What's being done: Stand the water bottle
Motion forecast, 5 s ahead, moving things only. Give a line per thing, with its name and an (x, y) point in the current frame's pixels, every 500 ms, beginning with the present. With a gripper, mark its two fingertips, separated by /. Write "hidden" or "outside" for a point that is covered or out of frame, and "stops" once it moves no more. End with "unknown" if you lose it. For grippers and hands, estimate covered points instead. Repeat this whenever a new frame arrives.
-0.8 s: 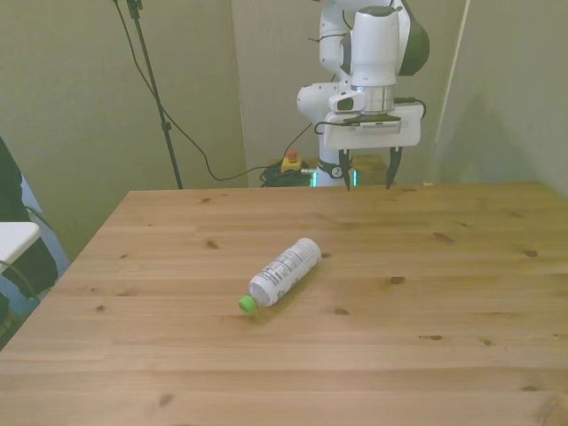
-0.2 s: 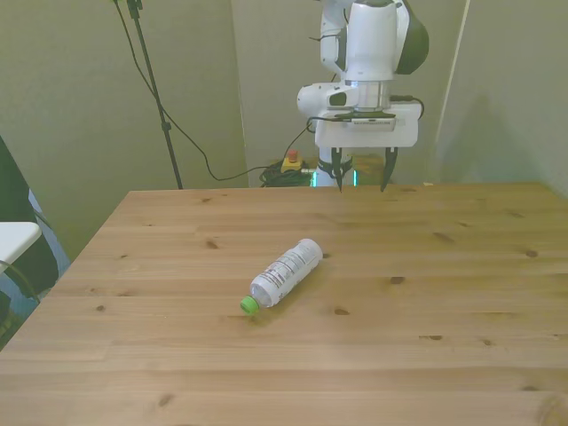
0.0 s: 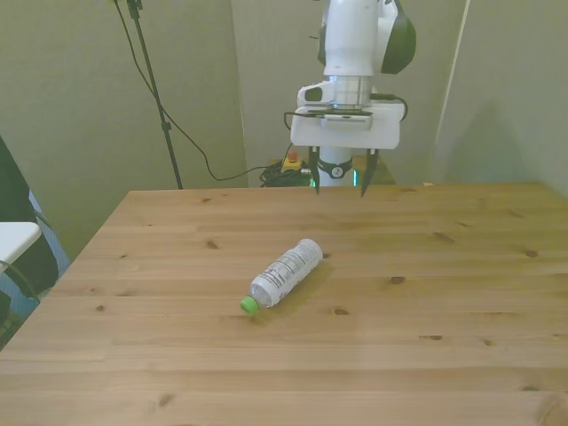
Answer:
white bottle with green cap: (285, 274) (285, 274) (285, 274) (285, 274) (285, 274) (285, 274) (286, 275) (293, 276) (299, 278) (297, 272) (294, 269)
gripper: (315, 191)/(355, 193) (249, 220)/(290, 229) (245, 249)/(285, 262) (237, 281)/(276, 299) (237, 296)/(275, 316) (239, 299)/(275, 319) (247, 302)/(269, 314) (254, 305)/(265, 311) (259, 285)/(270, 291) (242, 245)/(252, 252) (258, 242)/(269, 249)

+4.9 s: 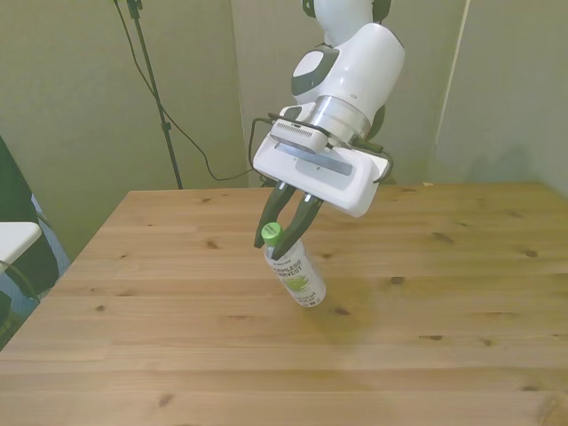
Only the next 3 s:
white bottle with green cap: (295, 268) (289, 272) (283, 277) (278, 281) (284, 276) stops
gripper: (262, 243)/(273, 250) (253, 242)/(262, 251) (256, 251)/(265, 259) (255, 250)/(264, 259) (256, 241)/(279, 262) (299, 211)/(342, 230) (333, 199)/(376, 208)

